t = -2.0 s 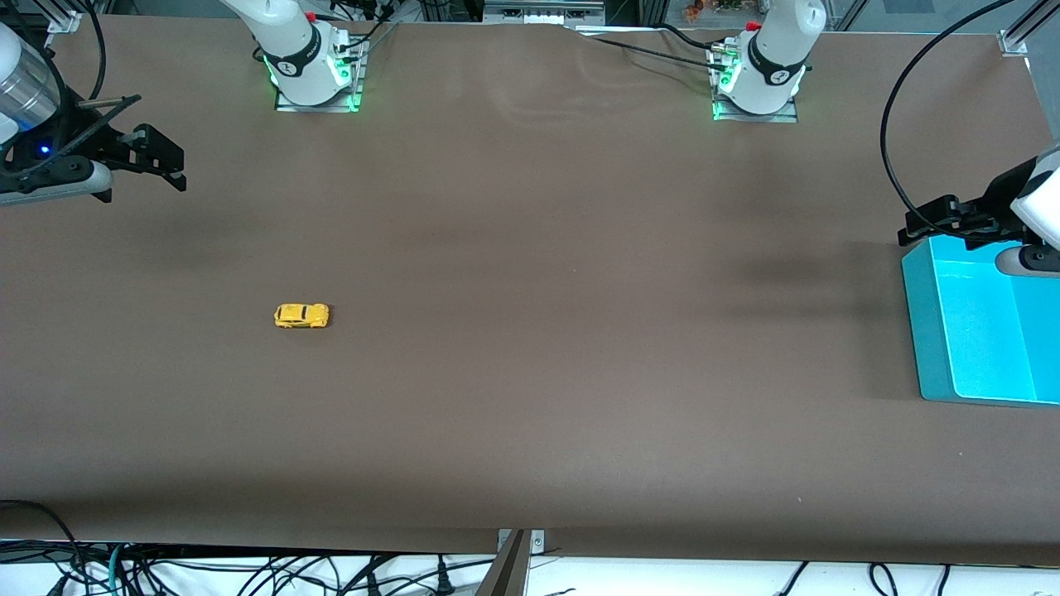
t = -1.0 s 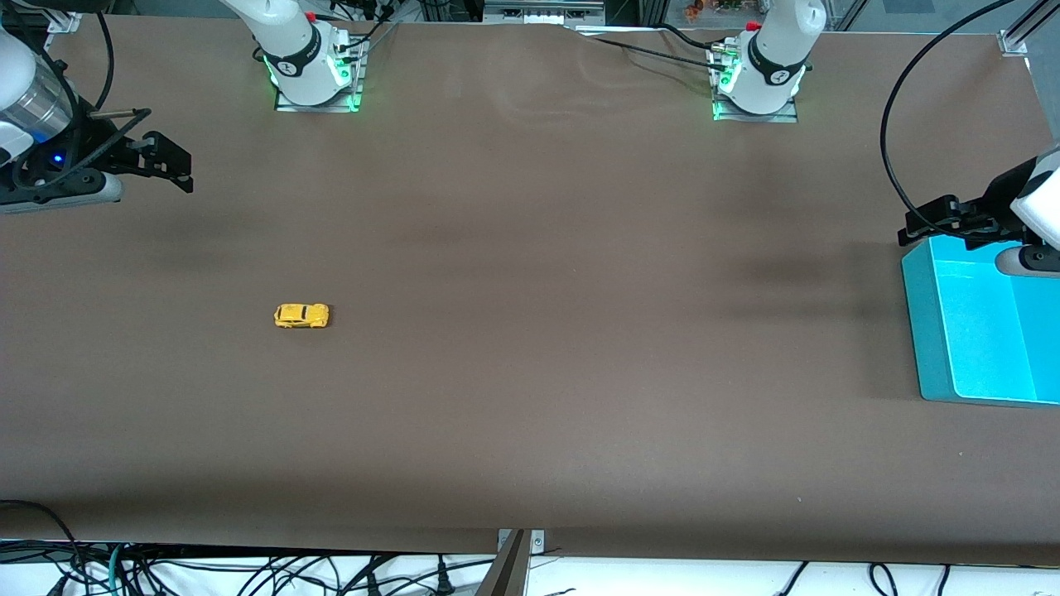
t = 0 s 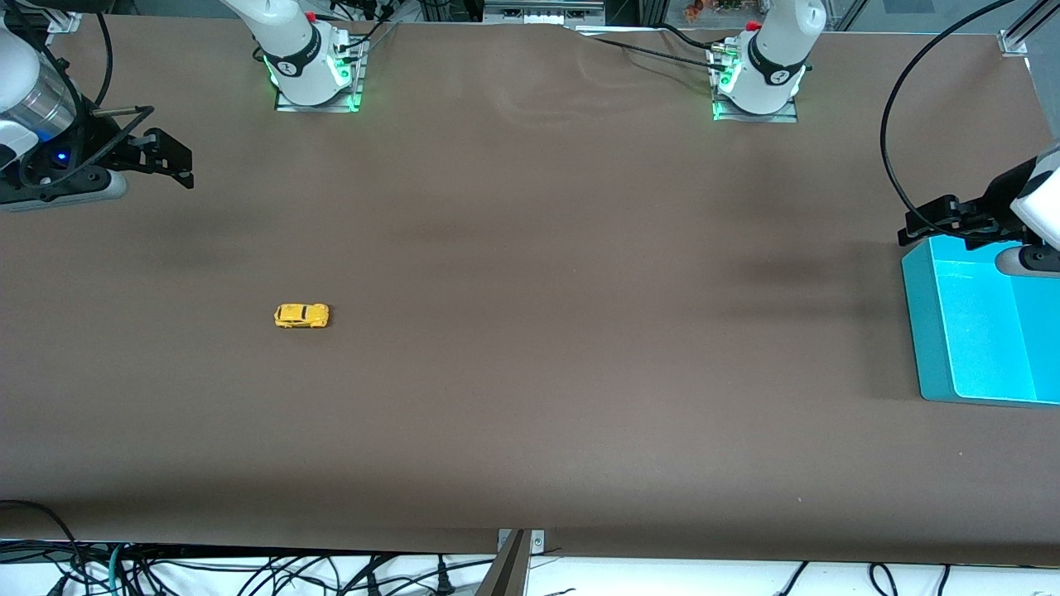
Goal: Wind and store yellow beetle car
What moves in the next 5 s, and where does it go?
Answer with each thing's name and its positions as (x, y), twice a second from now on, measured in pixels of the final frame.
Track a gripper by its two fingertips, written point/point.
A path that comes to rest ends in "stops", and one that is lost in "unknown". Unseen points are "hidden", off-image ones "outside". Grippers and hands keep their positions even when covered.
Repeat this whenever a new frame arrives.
robot's right gripper: (122, 192)/(188, 183) (121, 193)/(187, 182) (125, 194)/(190, 183) (132, 195)/(196, 184) (178, 219)/(236, 205) (224, 260)/(268, 230) (254, 306)/(279, 264) (281, 336)/(293, 293) (291, 335)/(299, 295) (296, 328)/(301, 302) (298, 324)/(302, 306)

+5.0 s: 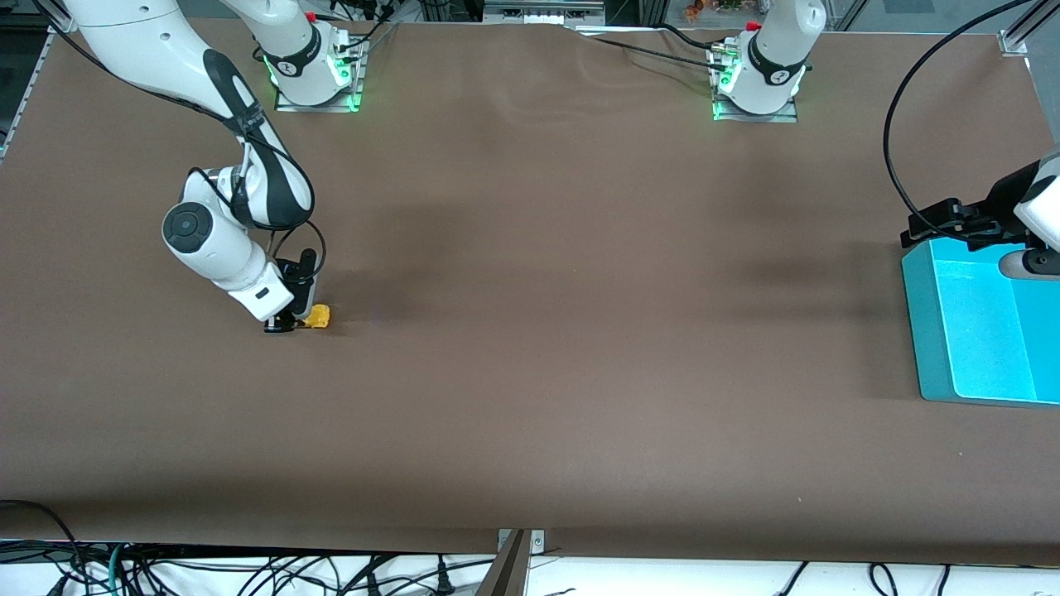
yellow toy beetle car: (303, 316) (309, 315) (282, 317) (251, 317) (231, 315) (219, 312) (337, 318) (481, 327) (717, 336) (874, 338) (885, 337)
robot's left gripper: (906, 240)/(966, 244) (906, 240)/(966, 244) (906, 240)/(966, 244) (906, 240)/(966, 244) (906, 240)/(966, 244) (906, 240)/(966, 244) (906, 240)/(966, 244) (906, 240)/(966, 244) (906, 240)/(966, 244) (898, 244)/(958, 248) (888, 244)/(943, 266)
robot's right gripper: (298, 324)/(302, 306) (307, 323)/(310, 306) (277, 326)/(281, 309) (244, 326)/(249, 308) (210, 324)/(214, 306) (213, 326)/(218, 300) (224, 333)/(229, 293) (224, 337)/(228, 297) (224, 342)/(228, 301) (210, 347)/(222, 306) (151, 315)/(188, 273)

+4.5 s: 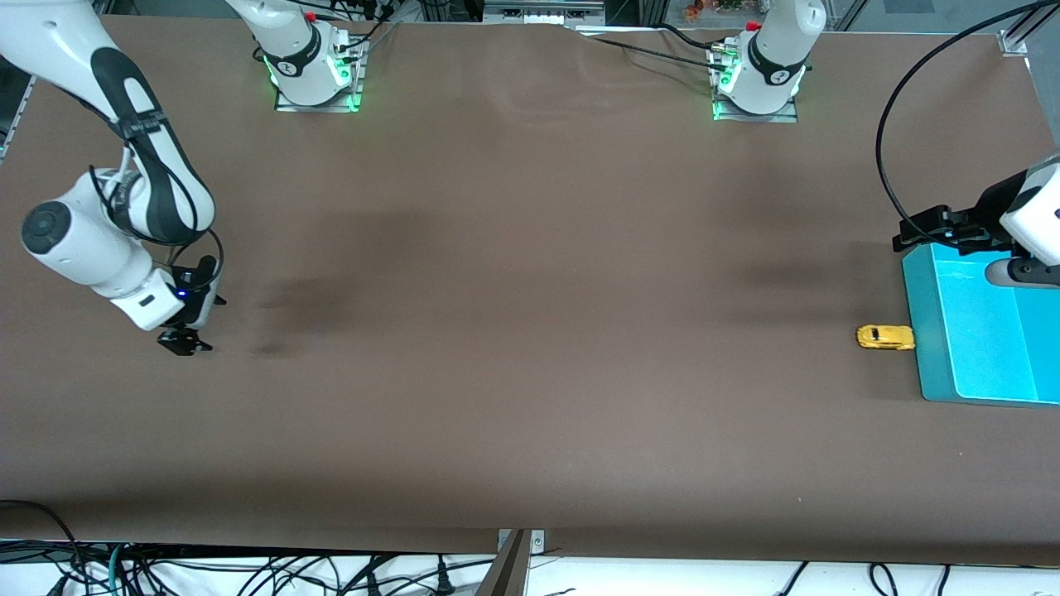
robot's left gripper: (897, 244)/(956, 248) (889, 244)/(943, 269) (915, 264)/(952, 307) (914, 303)/(933, 350) (889, 312)/(901, 356) (889, 313)/(898, 355) (892, 314)/(900, 355) (886, 315)/(896, 355) (877, 319)/(886, 355) (877, 329)/(882, 349) (868, 333)/(873, 353)
robot's right gripper: (206, 347)/(220, 305) (145, 310)/(184, 269) (124, 234)/(184, 213) (114, 219)/(178, 203) (111, 216)/(176, 202) (108, 216)/(173, 202) (100, 217)/(166, 203) (85, 217)/(152, 204) (78, 219)/(146, 206) (77, 219)/(145, 207) (69, 219)/(137, 207)

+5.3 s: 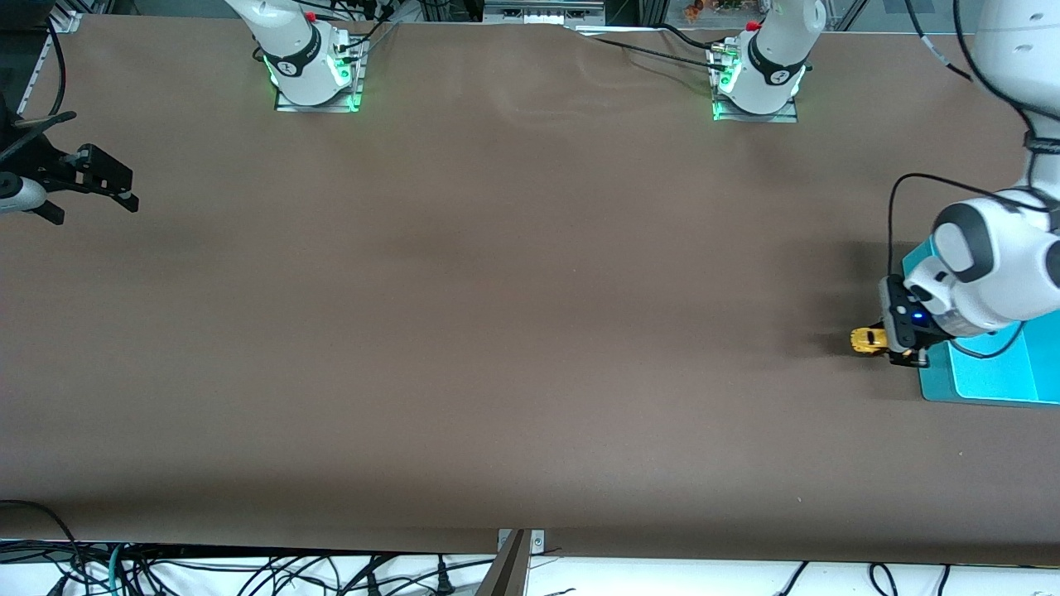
yellow toy beetle car: (879, 339) (921, 337) (962, 335) (997, 334) (986, 339) stops
robot's left gripper: (875, 331)/(879, 354) (937, 324)/(942, 348) (992, 315)/(996, 338) (991, 328)/(994, 350) (980, 332)/(982, 353) (971, 331)/(974, 352) (969, 328)/(973, 353) (988, 318)/(998, 362) (997, 300)/(1020, 349) (943, 272)/(985, 316) (866, 262)/(924, 283)

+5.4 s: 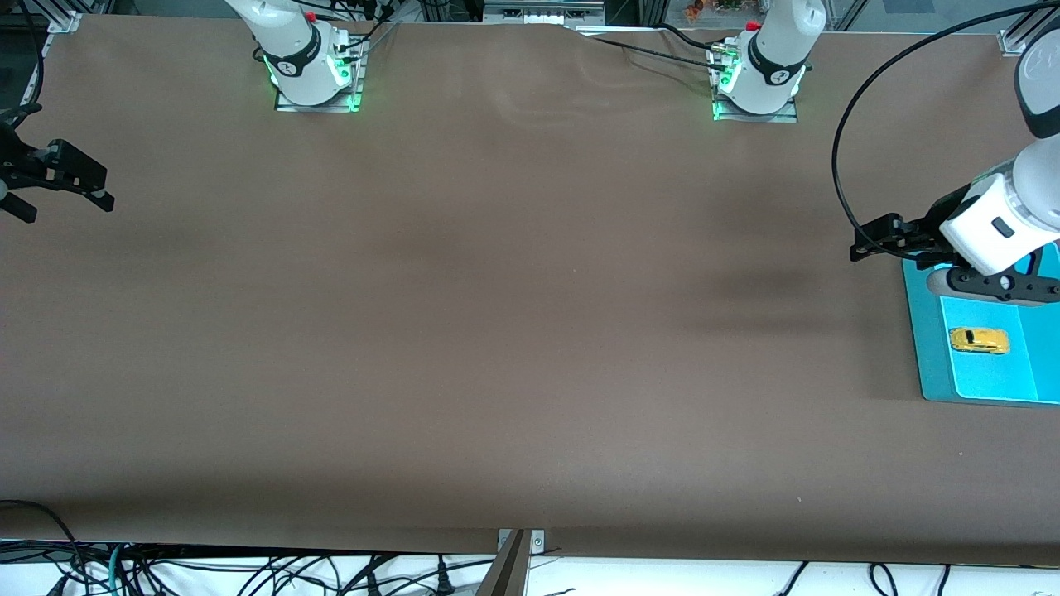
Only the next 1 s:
robot's left gripper: (856, 253)/(916, 261) (872, 239)/(932, 238) (871, 237)/(930, 236)
robot's right gripper: (38, 217)/(109, 207) (44, 213)/(114, 203) (77, 219)/(140, 207)

